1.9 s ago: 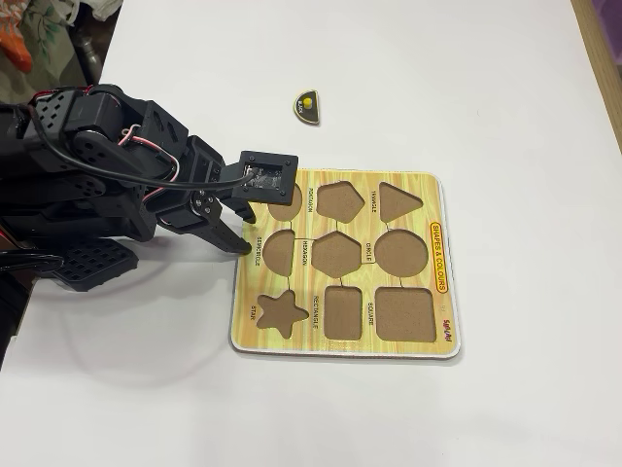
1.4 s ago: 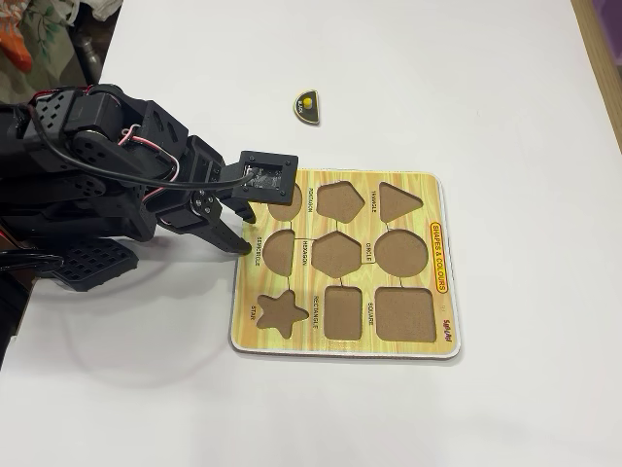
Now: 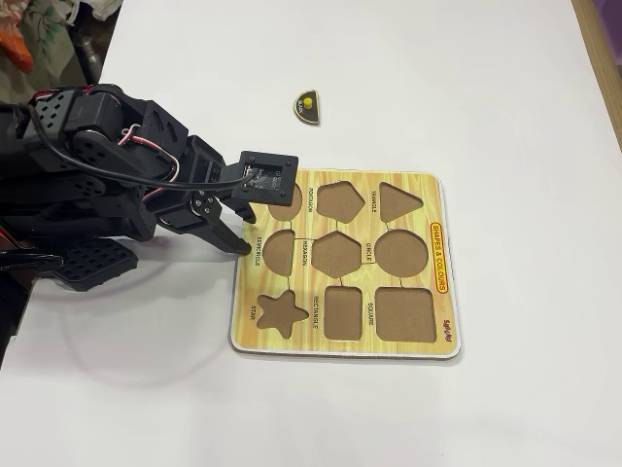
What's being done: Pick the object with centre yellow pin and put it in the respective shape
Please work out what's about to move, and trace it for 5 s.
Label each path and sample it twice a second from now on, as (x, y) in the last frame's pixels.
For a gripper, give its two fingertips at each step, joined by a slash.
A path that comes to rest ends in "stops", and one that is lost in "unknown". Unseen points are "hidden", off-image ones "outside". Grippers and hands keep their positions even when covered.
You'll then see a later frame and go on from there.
gripper: (255, 226)/(250, 250) (256, 214)/(251, 238) (278, 160)/(278, 186) (252, 111)/(254, 136) (269, 63)/(280, 82) (284, 51)/(297, 68) (302, 59)/(317, 72) (295, 87)/(309, 100) (293, 91)/(307, 104) (294, 92)/(308, 104) (280, 104)/(294, 117)

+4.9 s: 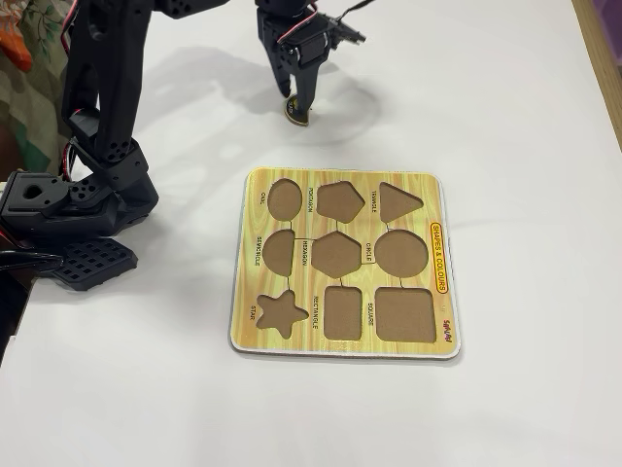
black semicircle piece with yellow pin: (297, 110) (297, 110) (297, 110) (295, 109) (288, 106) (295, 110) (305, 132) (291, 172) (267, 202) (261, 214) (253, 228)
gripper: (286, 100)/(299, 113) (280, 104)/(293, 117) (287, 100)/(300, 112) (287, 99)/(290, 101) (282, 104)/(285, 107) (285, 105)/(288, 108) (311, 127)/(313, 131) (291, 165)/(293, 169) (252, 203)/(256, 207) (260, 216)/(265, 219) (250, 227)/(254, 230)

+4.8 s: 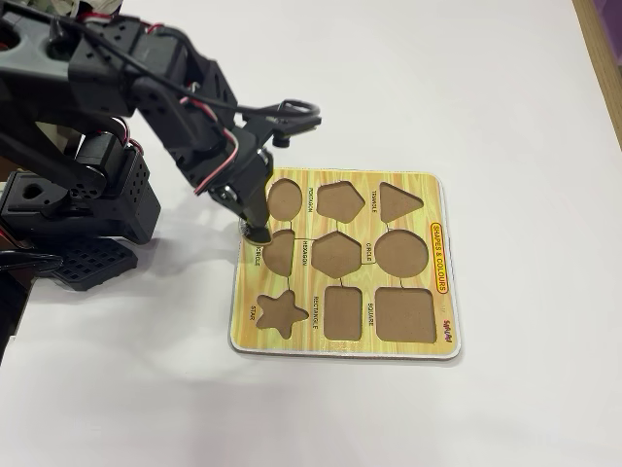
black semicircle piece with yellow pin: (257, 222) (250, 236) (251, 243) (253, 245) (250, 246) (258, 247) (274, 251) (280, 254) (280, 252) (286, 249) (285, 249)
gripper: (254, 221)/(258, 224) (252, 233)/(256, 236) (254, 241)/(257, 245) (256, 242)/(259, 246) (248, 239)/(251, 243) (257, 243)/(260, 247) (277, 247)/(280, 251) (280, 253)/(283, 257) (282, 247)/(285, 251) (287, 243)/(291, 247) (286, 243)/(289, 247)

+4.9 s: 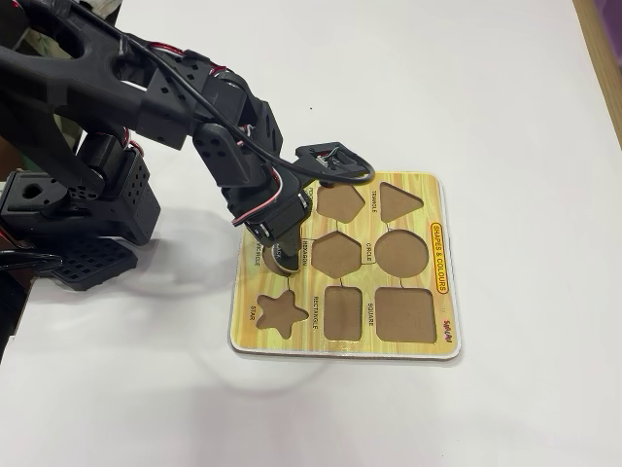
gripper: (286, 243)/(290, 247) (285, 244)/(288, 248) (279, 245)/(282, 249) (271, 247)/(274, 251) (282, 239)/(302, 265) (275, 231)/(291, 254) (287, 222)/(286, 256) (267, 242)/(261, 275) (264, 245)/(257, 279) (279, 237)/(272, 272) (266, 237)/(259, 272)

